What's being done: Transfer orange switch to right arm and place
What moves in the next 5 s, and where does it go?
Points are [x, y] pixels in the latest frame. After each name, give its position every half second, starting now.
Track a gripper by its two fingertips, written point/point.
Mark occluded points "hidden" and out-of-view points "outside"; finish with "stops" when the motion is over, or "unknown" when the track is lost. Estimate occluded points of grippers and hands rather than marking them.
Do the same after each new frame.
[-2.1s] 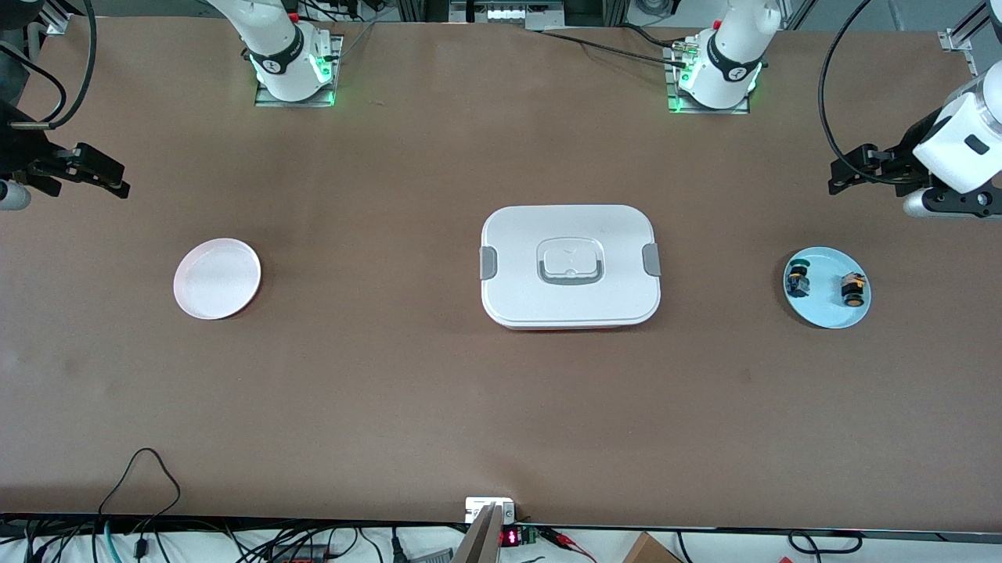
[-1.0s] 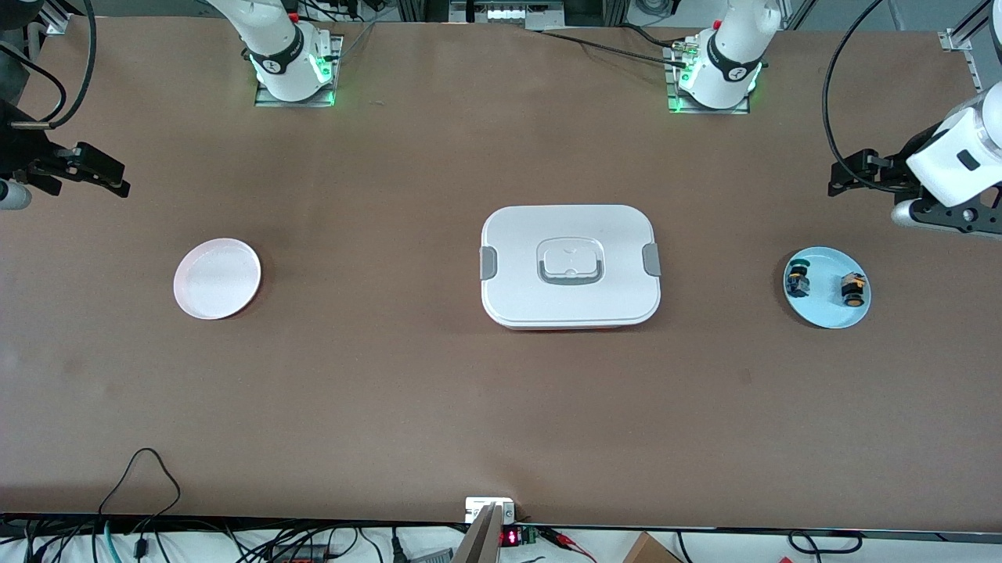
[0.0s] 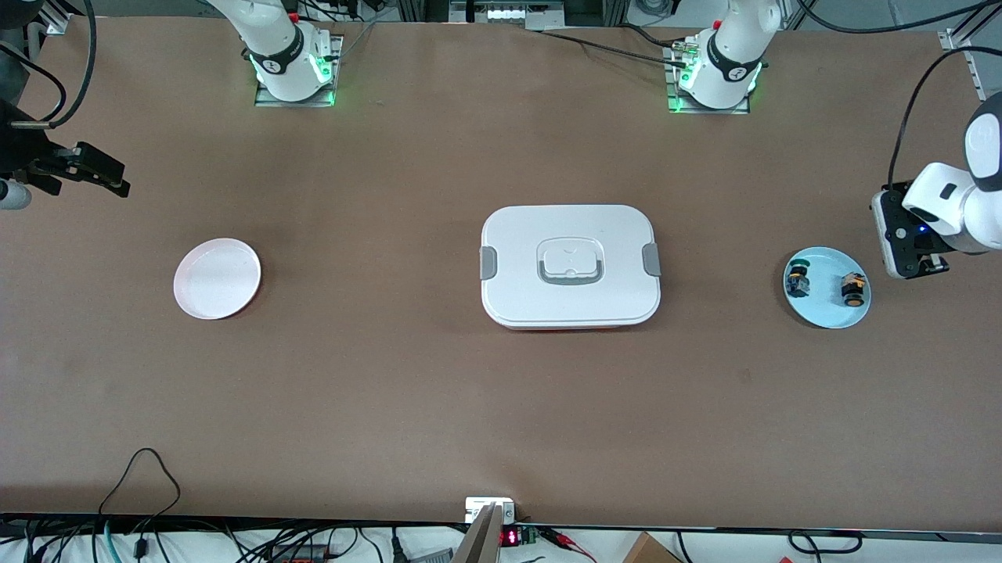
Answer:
orange switch: [853, 289] [853, 289] [853, 289] [853, 289] [853, 289] [853, 289] [853, 291] [852, 292] [848, 292] [835, 289] [796, 279]
robot's left gripper: [875, 210]/[886, 260] [888, 239]/[885, 283] [878, 250]/[874, 290] [865, 258]/[859, 296] [860, 264]/[854, 301] [859, 269]/[853, 305] [856, 273]/[850, 309] [854, 279]/[848, 310] [853, 285]/[847, 311] [832, 276]/[828, 303] [799, 269]/[794, 299]
robot's right gripper: [61, 189]/[123, 192] [61, 189]/[123, 192] [61, 189]/[123, 192] [61, 189]/[123, 192] [61, 189]/[123, 191] [61, 189]/[123, 191] [61, 189]/[123, 191] [66, 193]/[127, 195] [62, 194]/[123, 198] [63, 189]/[123, 192] [117, 191]/[165, 184]

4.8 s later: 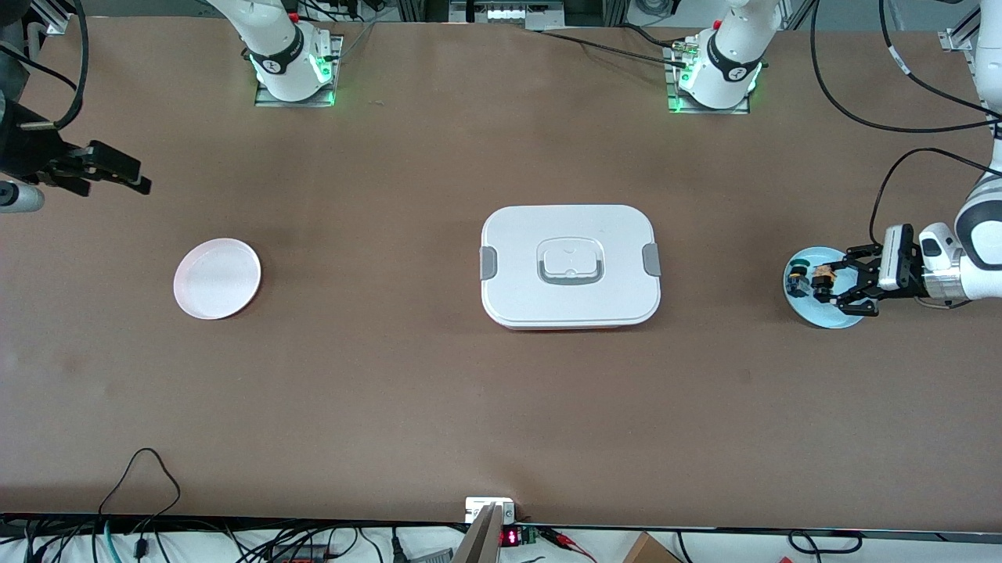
orange switch: [824, 283] [759, 275] [694, 248] [582, 236] [466, 227] [382, 204] [349, 194] stops
robot's left gripper: [822, 270]/[817, 298] [758, 262]/[753, 293] [696, 226]/[685, 259] [577, 207]/[563, 247] [470, 204]/[460, 253] [356, 175]/[356, 225] [344, 168]/[346, 220] stops
robot's right gripper: [90, 190]/[146, 189] [143, 188]/[184, 175] [205, 188]/[226, 165] [251, 193]/[245, 171] [274, 196]/[256, 179] [325, 195]/[309, 180] [338, 203]/[325, 192] [341, 195]/[329, 186] [352, 189]/[342, 180] [358, 185]/[355, 181] [358, 185]/[355, 180]

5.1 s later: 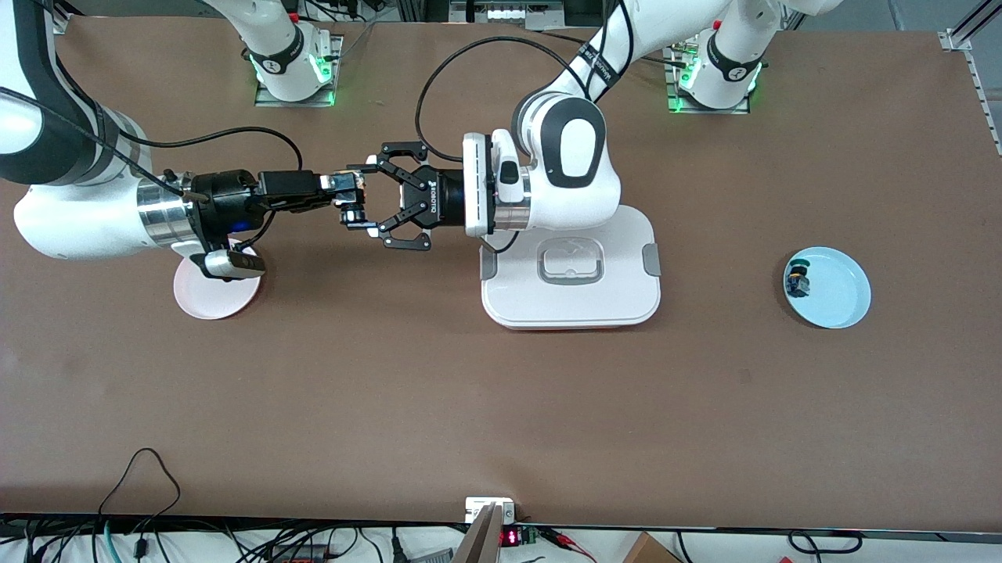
orange switch: [351, 197] [348, 196] [346, 197] [323, 199] [299, 201] [267, 207] [233, 215] [210, 227] [211, 247] [213, 267] [213, 276]
robot's left gripper: [346, 172]/[347, 223] [351, 165]/[353, 231] [400, 207]/[403, 275] [605, 258]/[597, 320] [719, 277]/[715, 333] [819, 295]/[827, 349] [893, 306]/[910, 359] [970, 302]/outside [994, 277]/outside [935, 238]/outside [865, 214]/[932, 219]
robot's right gripper: [358, 185]/[355, 180] [357, 183]/[352, 177] [356, 185]/[351, 180] [343, 192]/[338, 186] [304, 189]/[301, 183] [282, 194]/[285, 185] [233, 201]/[240, 188] [195, 232]/[202, 218] [183, 269]/[189, 254] [196, 281]/[202, 267] [202, 284]/[205, 270]

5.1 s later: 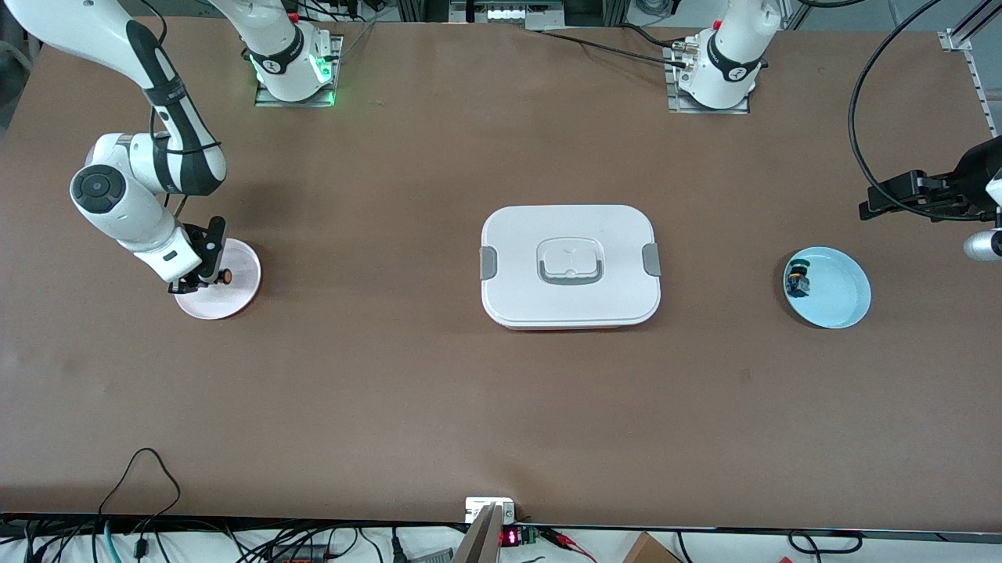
robot's left gripper: [862, 213]/[927, 216] [832, 208]/[891, 205] [829, 206]/[887, 203] [808, 203]/[867, 202] [848, 205]/[905, 199] [851, 199]/[909, 193] stops
robot's right gripper: [201, 285]/[204, 271] [208, 286]/[212, 273] [201, 294]/[209, 266] [156, 296]/[182, 260] [160, 265]/[204, 239] [164, 238]/[213, 228] [111, 220]/[168, 213] [70, 195]/[128, 201] [59, 201]/[118, 207] [66, 217]/[124, 219] [69, 214]/[126, 216]

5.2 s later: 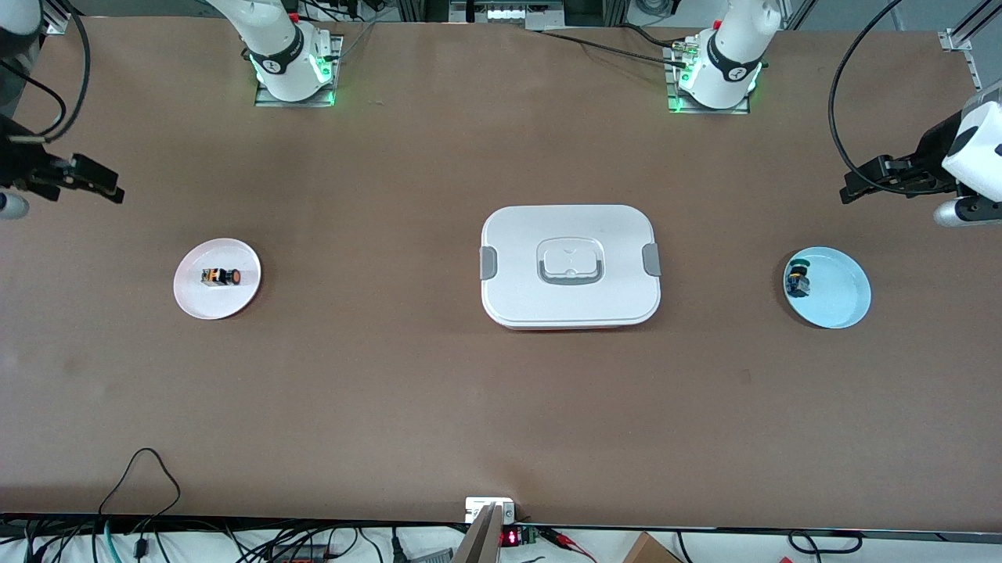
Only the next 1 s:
robot's right gripper: [60, 196]/[118, 199] [58, 174]/[118, 177] [45, 176]/[106, 179]

